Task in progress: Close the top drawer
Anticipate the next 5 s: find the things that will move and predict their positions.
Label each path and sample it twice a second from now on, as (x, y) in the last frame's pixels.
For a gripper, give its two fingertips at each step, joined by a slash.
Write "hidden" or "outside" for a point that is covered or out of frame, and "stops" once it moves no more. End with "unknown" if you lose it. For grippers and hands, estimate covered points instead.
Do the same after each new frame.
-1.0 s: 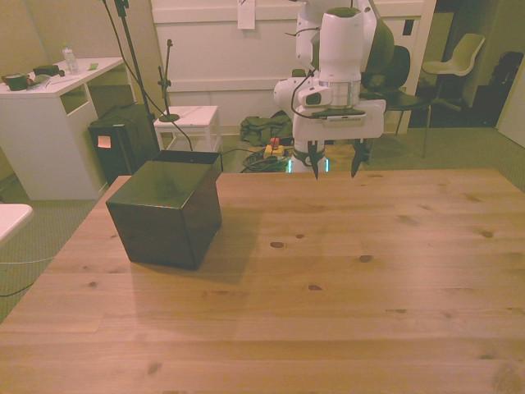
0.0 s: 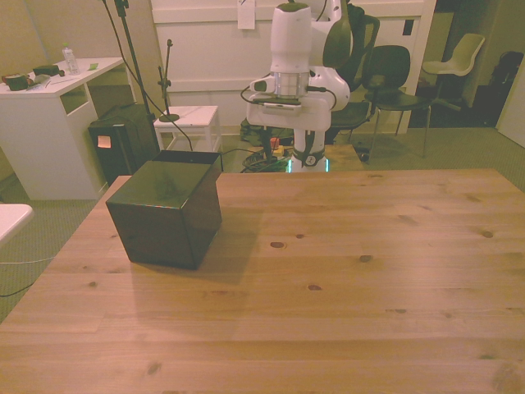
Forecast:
robot gripper: (270, 163)/(303, 167) (232, 156)/(261, 161) (208, 156)/(236, 161) (204, 158)/(227, 162) (208, 159)/(222, 161) (209, 159)/(216, 161) (202, 159)/(207, 160) (195, 160)/(198, 161) (185, 164)/(188, 165) (175, 168)/(178, 168) (175, 168)/(179, 169)

